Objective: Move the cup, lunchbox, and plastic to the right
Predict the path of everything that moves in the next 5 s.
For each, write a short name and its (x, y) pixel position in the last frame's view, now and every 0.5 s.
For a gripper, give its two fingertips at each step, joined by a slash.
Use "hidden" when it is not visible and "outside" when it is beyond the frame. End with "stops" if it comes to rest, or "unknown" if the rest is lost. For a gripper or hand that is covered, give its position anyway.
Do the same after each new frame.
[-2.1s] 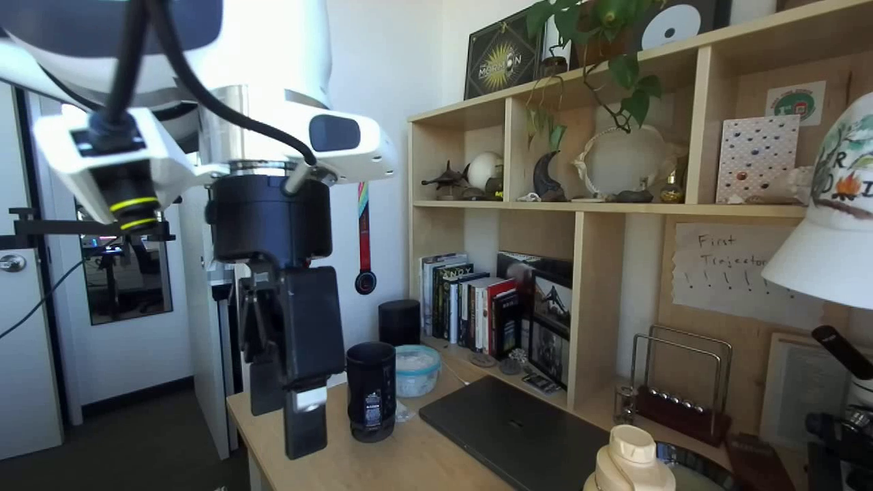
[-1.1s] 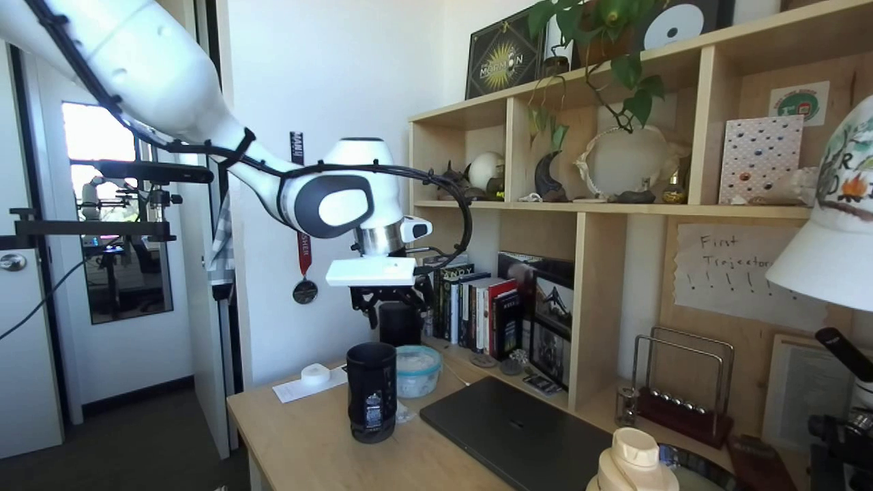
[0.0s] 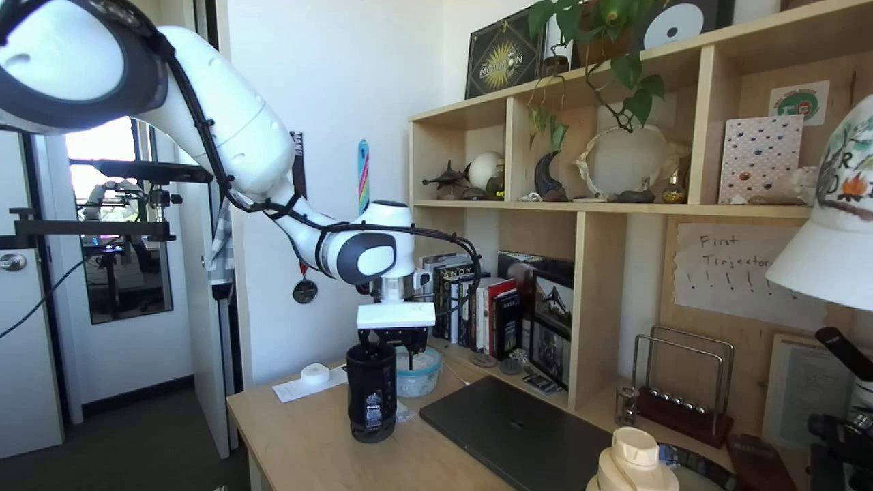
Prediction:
black cup: (371, 393) (368, 395) (365, 397) (379, 400) (440, 415) (460, 453) (457, 476) (466, 479) (475, 478) stops
gripper: (411, 367)/(382, 369) (388, 369)/(383, 369) (385, 371)/(381, 371) (405, 368)/(401, 368) (474, 378)/(470, 377) (503, 452)/(497, 450) outside outside outside outside/(486, 466) (505, 328)/(453, 331)

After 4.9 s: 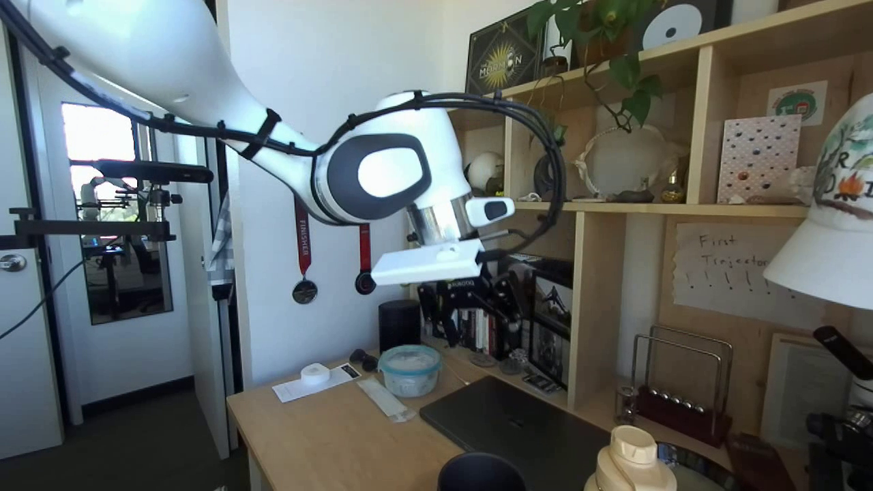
gripper: (514, 346)/(459, 346) (459, 287)/(416, 297) (426, 316)/(390, 332) (403, 342)/(371, 360) (401, 348)/(372, 367) (406, 351)/(378, 373) (411, 358)/(383, 380) (406, 363)/(378, 385) (406, 365)/(393, 377) (409, 365)/(403, 370) (406, 361)/(400, 366)

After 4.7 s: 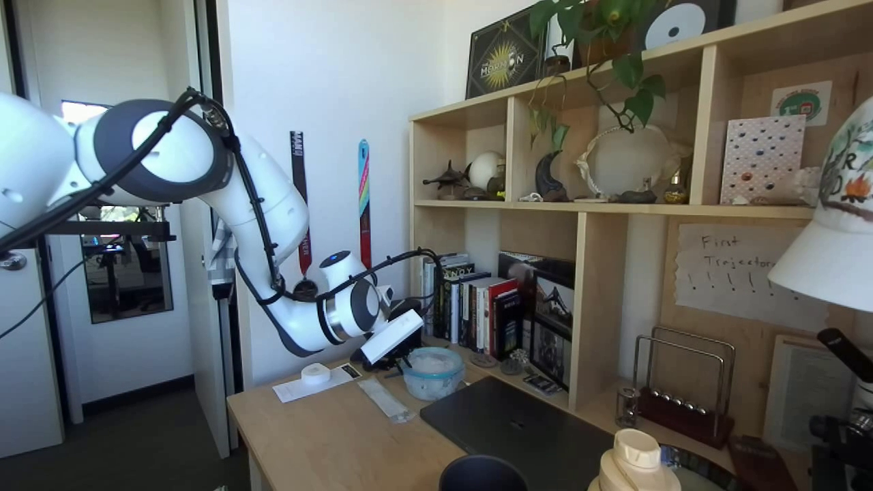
clear lunchbox with blue-rimmed lid: (431, 372) (425, 364) (419, 356) (423, 366) (423, 399) (417, 430) (409, 447) (400, 463) (396, 471) stops
gripper: (409, 365)/(403, 370) (402, 357)/(396, 361) (398, 343)/(392, 347) (399, 342)/(392, 345) (405, 368)/(397, 370) (381, 396)/(372, 397) (368, 433)/(358, 433) (372, 443)/(363, 443) (379, 434)/(347, 435) (395, 370)/(354, 380) (390, 357)/(355, 370)

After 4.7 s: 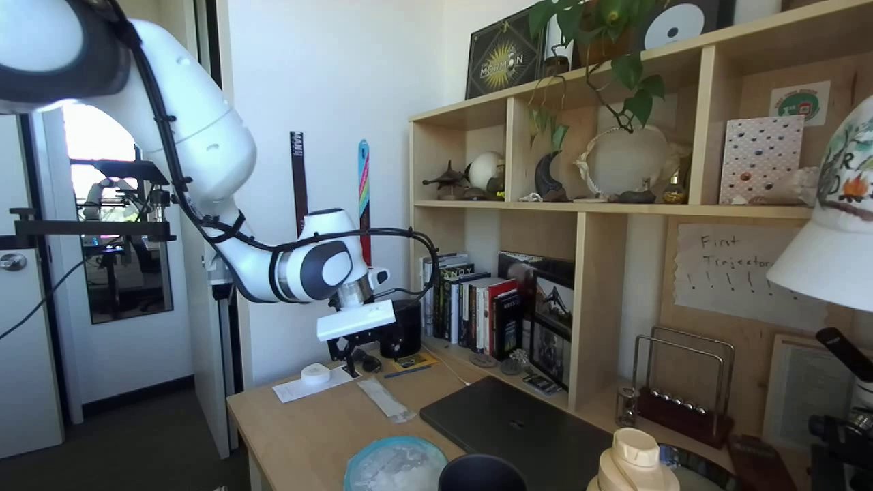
clear plastic wrapper: (385, 400) (385, 400) (385, 400) (382, 400) (382, 401) (383, 404) (373, 412) (360, 418) (345, 425) (338, 433) (345, 447)
gripper: (395, 358)/(356, 370) (389, 360)/(357, 373) (388, 381)/(358, 392) (387, 391)/(365, 400) (381, 397)/(376, 399) (385, 403)/(382, 404) (384, 415)/(380, 414) (373, 410)/(369, 409) (370, 424)/(367, 421) (364, 431)/(360, 428) (367, 438)/(357, 430)

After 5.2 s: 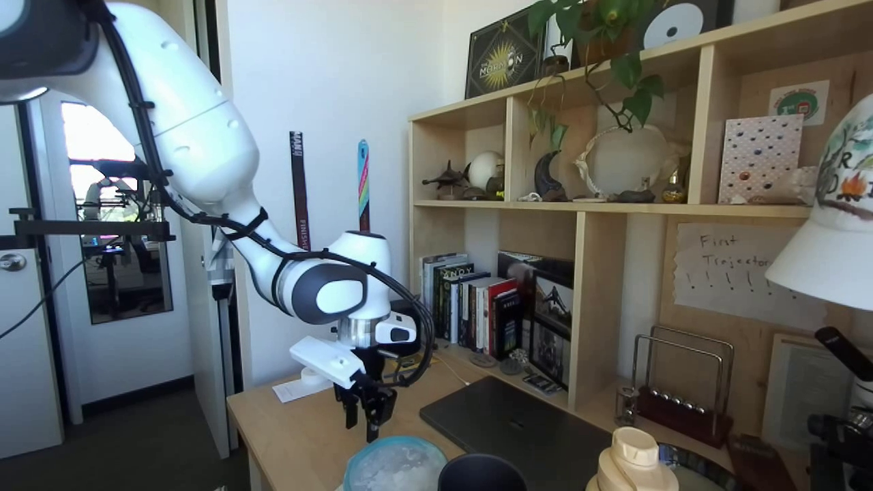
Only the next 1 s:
gripper: (373, 438)/(354, 426) (384, 417)/(349, 400) (393, 367)/(353, 356)

